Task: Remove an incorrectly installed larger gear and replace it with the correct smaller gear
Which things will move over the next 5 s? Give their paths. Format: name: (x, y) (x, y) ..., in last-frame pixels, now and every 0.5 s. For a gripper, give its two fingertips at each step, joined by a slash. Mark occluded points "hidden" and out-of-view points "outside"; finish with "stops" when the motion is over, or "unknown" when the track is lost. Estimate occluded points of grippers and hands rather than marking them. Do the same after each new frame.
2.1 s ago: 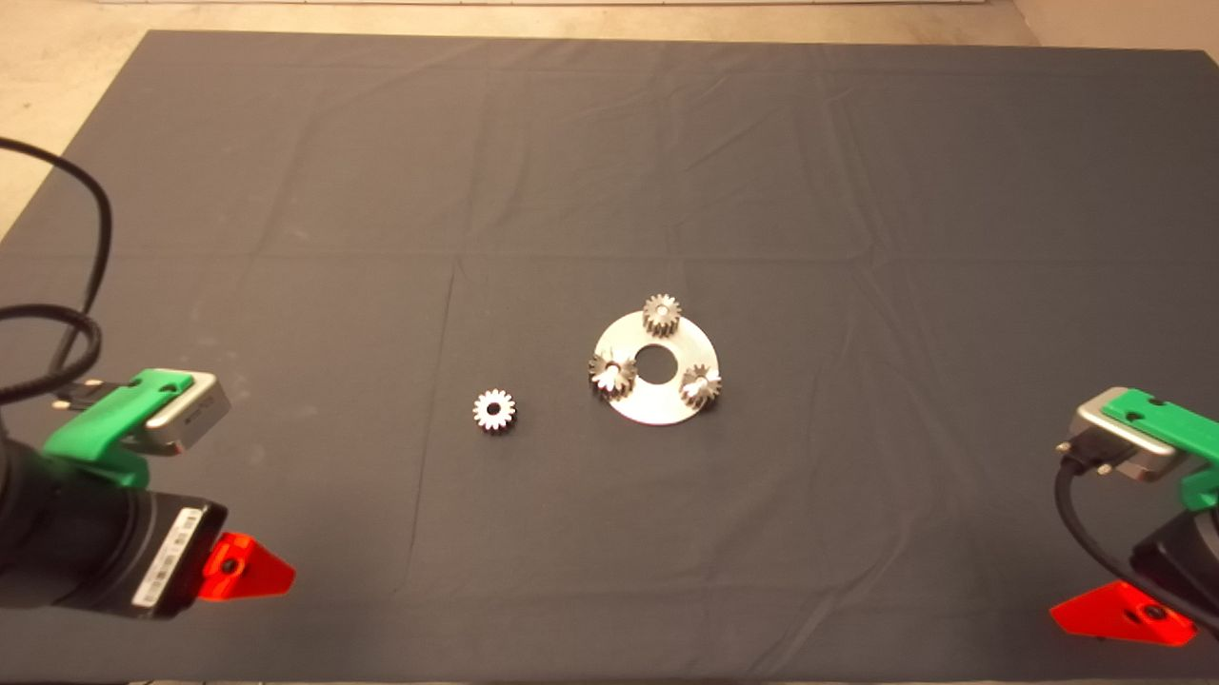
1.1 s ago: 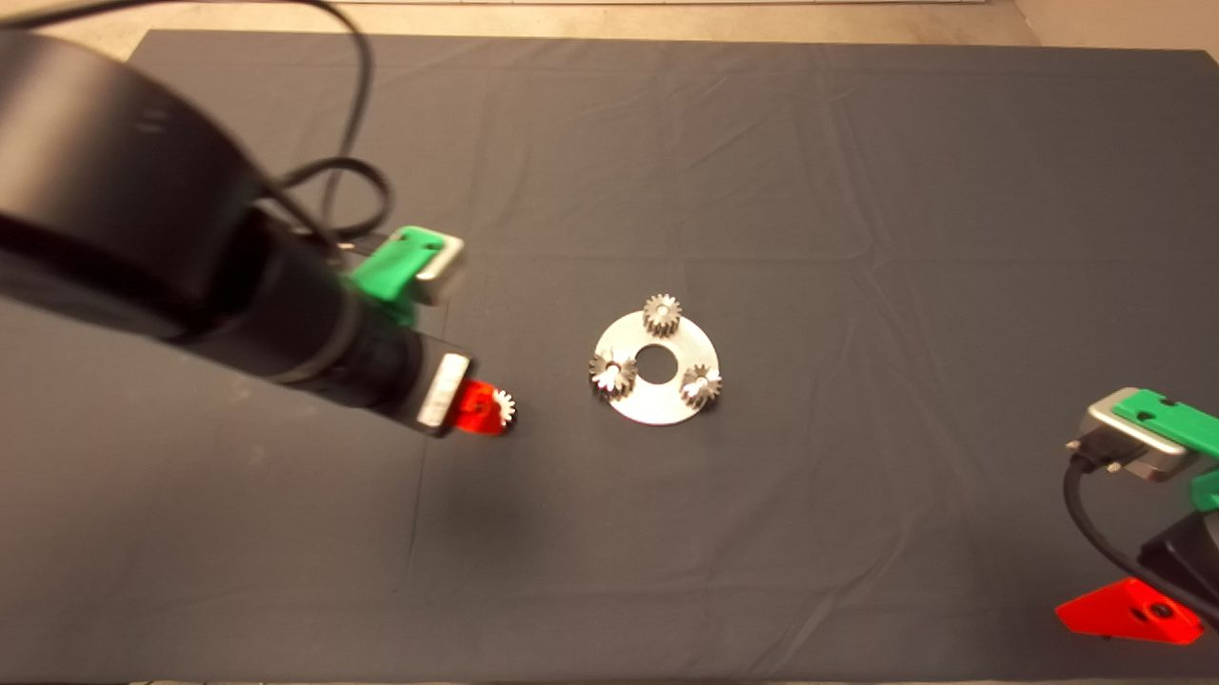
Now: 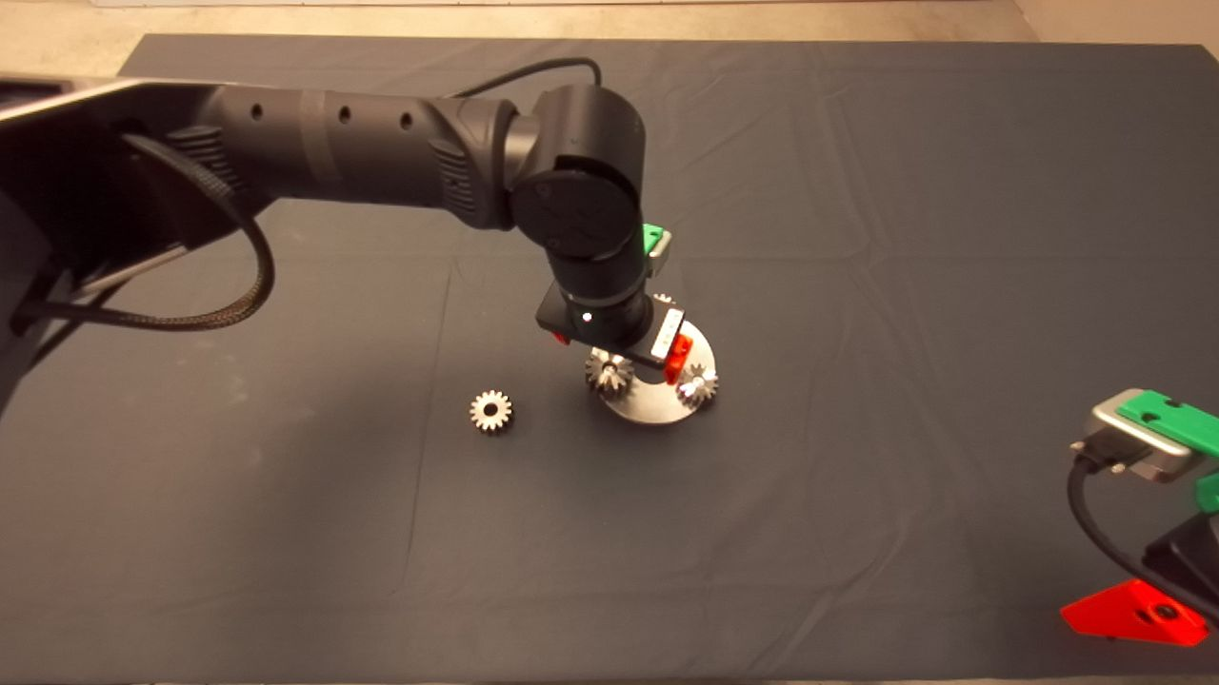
robot's left gripper: (575, 344)/(663, 372) (585, 333)/(672, 359) (585, 356)/(668, 381) (582, 362)/(662, 388) (587, 359)/(658, 384) (590, 360)/(653, 383) (590, 359)/(647, 382) (591, 363)/(640, 383) (594, 377)/(636, 394) stops

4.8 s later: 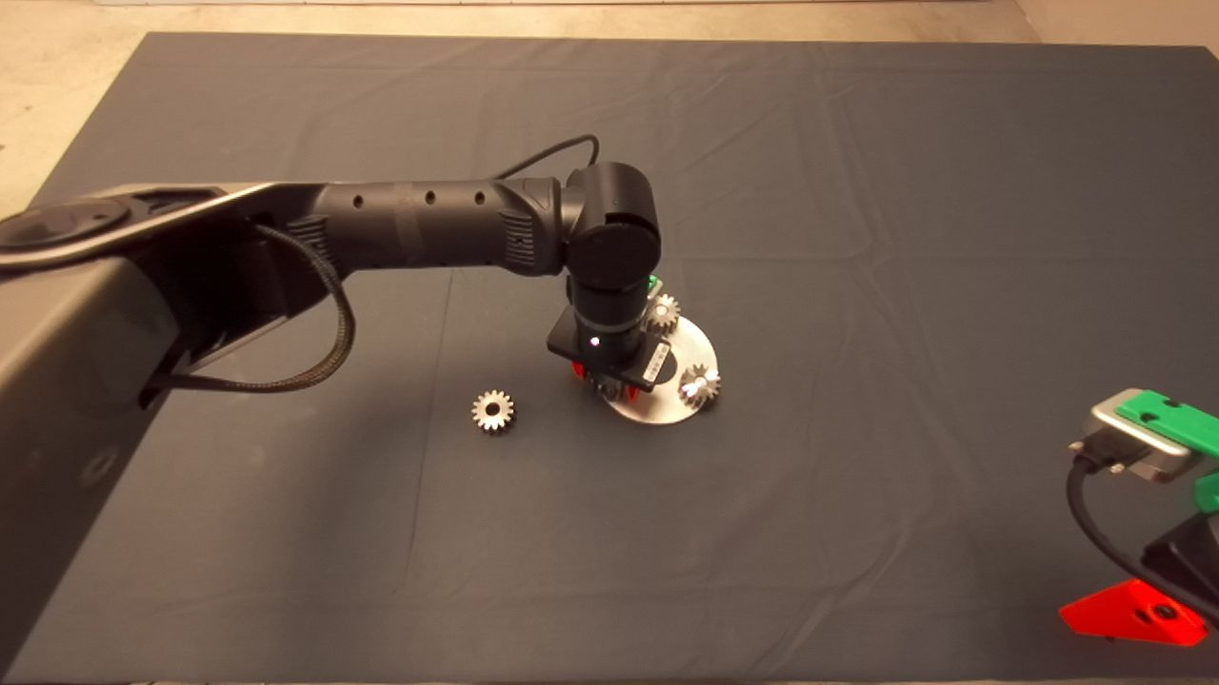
larger steel gear: (611, 375) (611, 375) (611, 375) (604, 342) (578, 328) (532, 306) (504, 306) hidden hidden hidden hidden
robot's left gripper: (594, 378)/(630, 392) (595, 379)/(629, 392) (596, 379)/(629, 393) (593, 351)/(627, 364) (578, 340)/(613, 353) (519, 314)/(553, 325) (491, 316)/(523, 327) (481, 316)/(514, 327) (471, 314)/(513, 328) (452, 332)/(509, 346) (440, 368)/(507, 380)

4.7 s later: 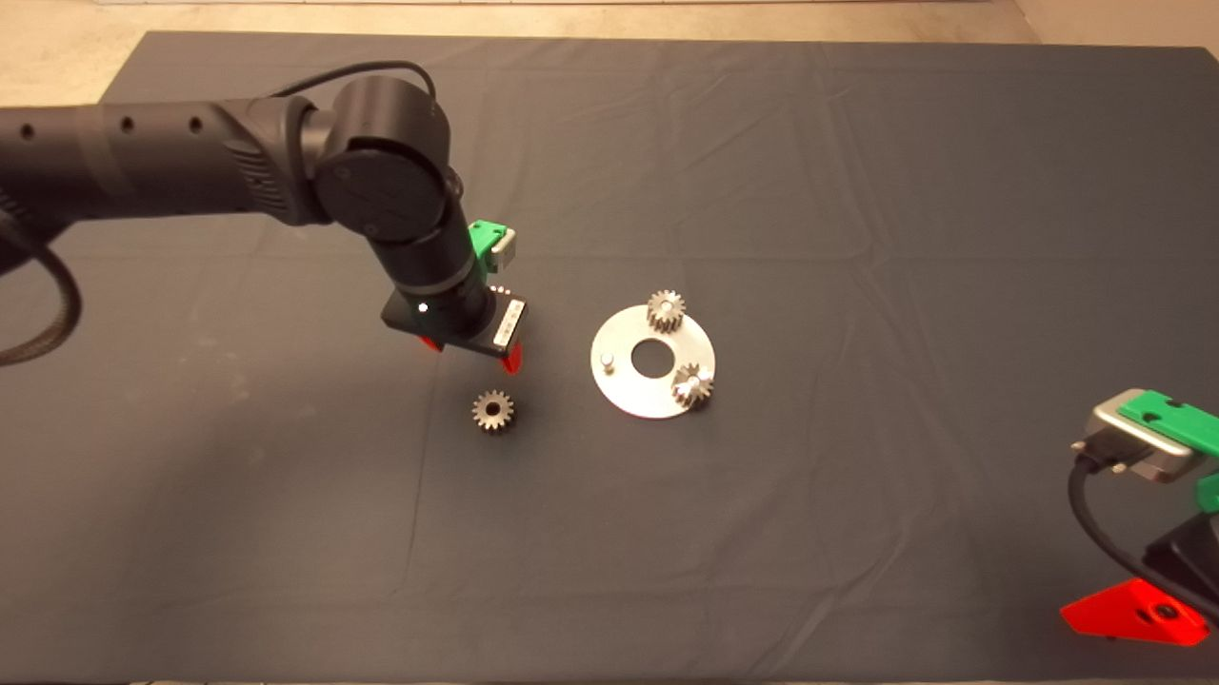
robot's left gripper: (450, 350)/(510, 364) (442, 369)/(509, 380) (478, 405)/(542, 414) (485, 402)/(548, 411) (462, 402)/(525, 412) (465, 413)/(526, 423) (462, 413)/(523, 423) (462, 405)/(515, 414) (468, 406)/(512, 413) (475, 406)/(511, 412) (478, 407)/(508, 412)

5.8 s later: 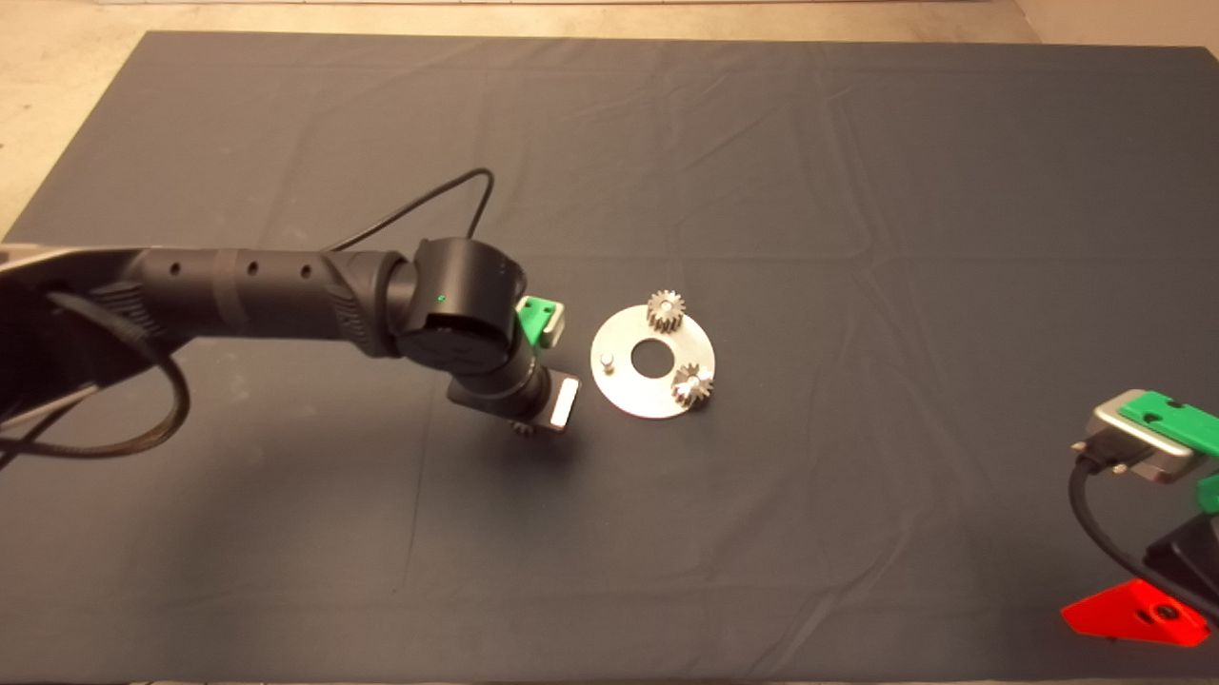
smaller steel gear: (528, 417) (559, 368) (605, 359) (611, 358) (611, 359) (615, 360) (632, 363) (632, 363) (626, 356) stops
robot's left gripper: (520, 410)/(548, 417) (551, 361)/(579, 368) (598, 355)/(625, 361) (600, 350)/(627, 357) (598, 353)/(626, 359) (609, 359)/(636, 365) (626, 358)/(653, 363) (625, 358)/(652, 364) (618, 348)/(645, 355) stops

